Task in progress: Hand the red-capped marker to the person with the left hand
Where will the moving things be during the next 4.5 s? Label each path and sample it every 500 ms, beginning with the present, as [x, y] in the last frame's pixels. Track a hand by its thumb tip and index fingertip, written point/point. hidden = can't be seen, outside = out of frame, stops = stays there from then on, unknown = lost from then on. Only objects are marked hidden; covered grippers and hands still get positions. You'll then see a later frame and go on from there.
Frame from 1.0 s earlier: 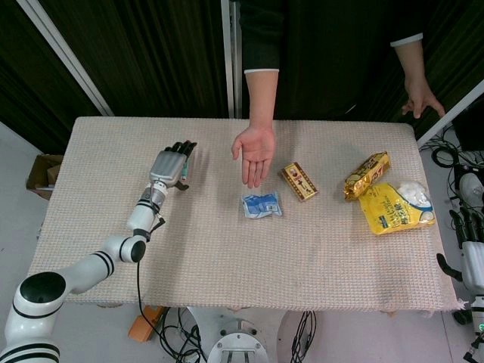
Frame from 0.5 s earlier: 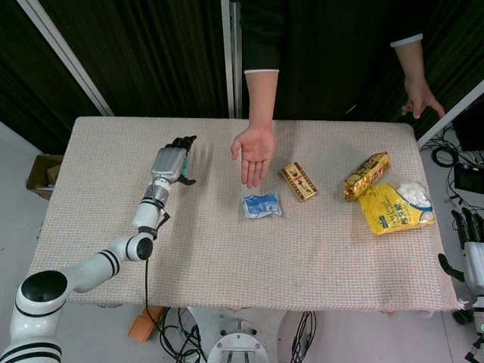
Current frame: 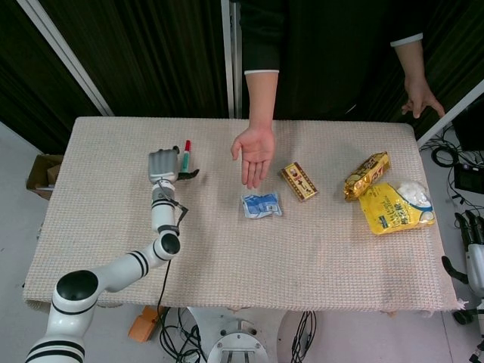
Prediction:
red-capped marker: [186, 158] [186, 158] [186, 157] [184, 156] [182, 150] [153, 138] [161, 131] [223, 148] [231, 154] [231, 156]
left robot hand: [199, 170]/[178, 149] [188, 174]/[174, 154] [178, 177]/[174, 158] [176, 174]/[173, 157] [177, 167]/[174, 157] [147, 159]/[144, 148] [151, 152]/[149, 139] [207, 162]/[210, 148] [213, 166]/[219, 149] [205, 169]/[218, 134]
human hand on the left: [234, 159]/[244, 185] [234, 160]/[244, 184] [234, 160]/[244, 184] [234, 160]/[243, 183] [233, 159]/[243, 182] [230, 159]/[240, 182] [225, 157]/[234, 181] [217, 155]/[228, 180] stops

